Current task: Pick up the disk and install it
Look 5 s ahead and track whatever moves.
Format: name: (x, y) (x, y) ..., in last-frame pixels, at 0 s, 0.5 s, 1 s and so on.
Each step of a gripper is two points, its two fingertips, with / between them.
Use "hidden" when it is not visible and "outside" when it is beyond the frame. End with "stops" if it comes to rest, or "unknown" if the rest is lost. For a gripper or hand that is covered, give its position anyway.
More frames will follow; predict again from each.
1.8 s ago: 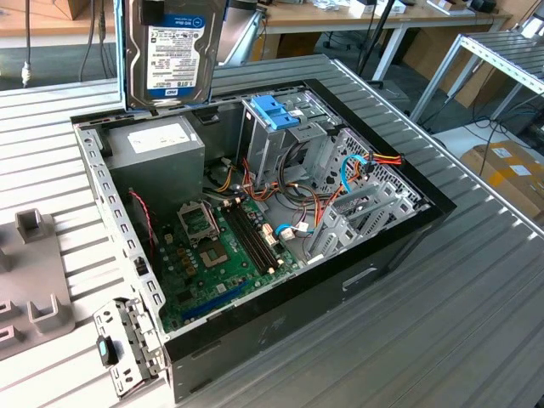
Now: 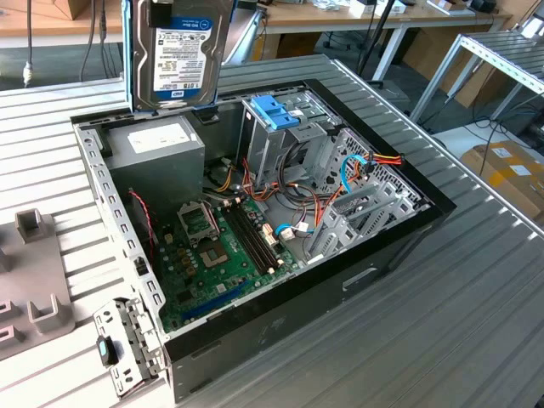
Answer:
hard disk in blue caddy: (179, 49) (182, 50) (184, 51) (186, 52) (189, 53) (191, 54) (193, 55) (196, 57) (198, 58) stops
gripper: (149, 11)/(157, 26) (152, 12)/(160, 27) (153, 13)/(162, 28) (156, 13)/(165, 28) (159, 14)/(167, 29) (162, 16)/(171, 31) (165, 17)/(173, 33) (166, 19)/(175, 34) (168, 20)/(177, 36) (170, 22)/(180, 37) (172, 23)/(182, 39)

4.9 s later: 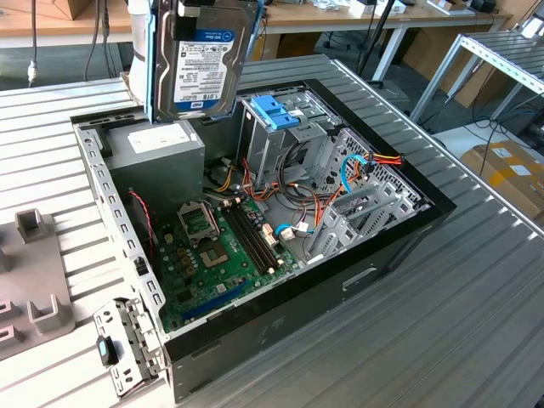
hard disk in blue caddy: (201, 59) (203, 61) (205, 62) (207, 63) (210, 64) (212, 66) (214, 67) (216, 69) (218, 70) (220, 71) (222, 73)
gripper: (172, 23)/(181, 39) (174, 25)/(184, 40) (176, 26)/(186, 42) (178, 28)/(188, 44) (181, 29)/(190, 45) (183, 31)/(192, 47) (185, 32)/(195, 49) (187, 34)/(197, 50) (189, 35)/(199, 52) (191, 37)/(201, 54) (193, 39)/(203, 55)

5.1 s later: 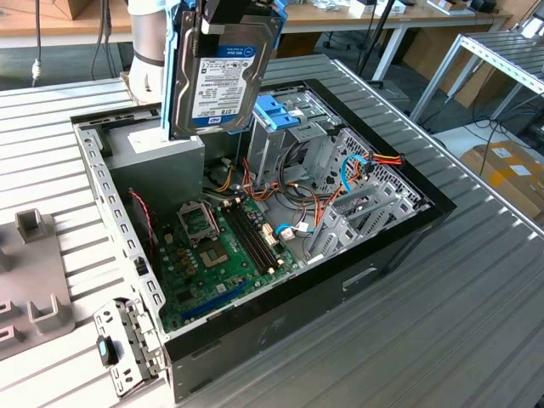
hard disk in blue caddy: (222, 73) (225, 75) (227, 78) (230, 79) (232, 81) (234, 83) (236, 85) (239, 87) (241, 89) (243, 91) (246, 93)
gripper: (194, 39)/(204, 56) (196, 41)/(206, 58) (199, 43)/(209, 61) (201, 46)/(212, 63) (203, 47)/(214, 65) (205, 49)/(216, 67) (208, 51)/(219, 69) (210, 53)/(221, 71) (213, 55)/(224, 73) (216, 58)/(227, 76) (218, 59)/(229, 78)

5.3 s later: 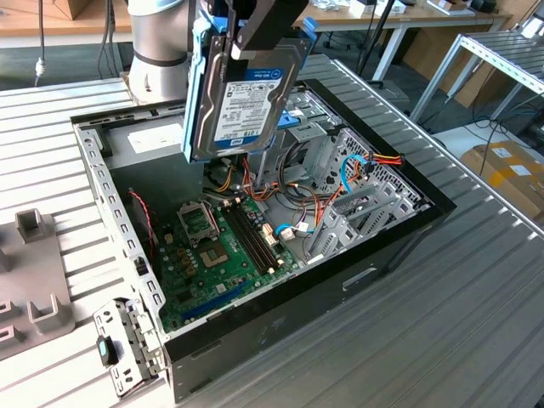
hard disk in blue caddy: (247, 94) (249, 96) (252, 98) (254, 100) (256, 102) (259, 105) (262, 106) (264, 108) (267, 109) (269, 111) (271, 112)
gripper: (219, 61)/(231, 79) (221, 63)/(233, 81) (223, 64)/(235, 83) (226, 66)/(238, 85) (229, 69)/(241, 88) (231, 71)/(244, 90) (234, 73)/(247, 92) (237, 75)/(249, 94) (240, 76)/(252, 96) (242, 77)/(255, 97) (244, 78)/(257, 97)

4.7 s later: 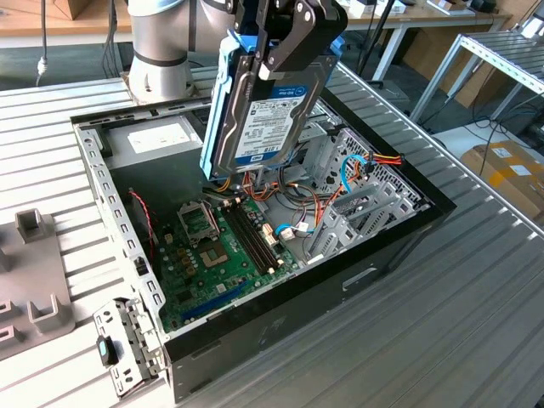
hard disk in blue caddy: (270, 111) (272, 112) (274, 114) (279, 116) (283, 119) (288, 121) (291, 123) (293, 124) (295, 125) (298, 127) (300, 128)
gripper: (243, 78)/(256, 97) (245, 78)/(258, 98) (247, 79)/(260, 98) (248, 80)/(262, 99) (254, 82)/(267, 102) (265, 88)/(279, 108) (268, 89)/(281, 109) (270, 91)/(284, 111) (272, 92)/(286, 112) (276, 94)/(290, 114) (279, 95)/(293, 115)

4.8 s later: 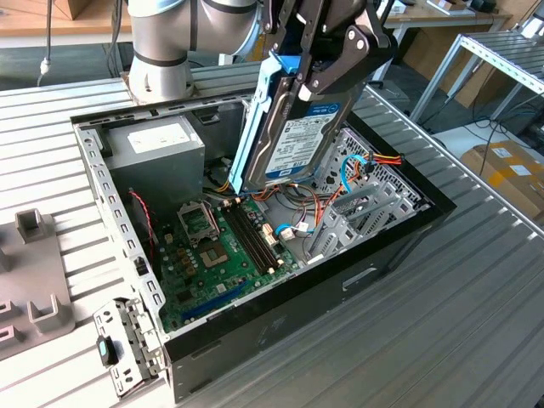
hard disk in blue caddy: (299, 127) (301, 129) (304, 130) (306, 132) (309, 133) (311, 135) (316, 139) (321, 143) (324, 145) (327, 148) (330, 150)
gripper: (278, 95)/(292, 115) (280, 96)/(294, 116) (282, 97)/(297, 117) (285, 99)/(299, 119) (287, 100)/(302, 120) (291, 102)/(305, 123) (296, 106)/(311, 127) (302, 110)/(317, 131) (306, 114)/(321, 135) (309, 116)/(325, 138) (313, 119)/(329, 141)

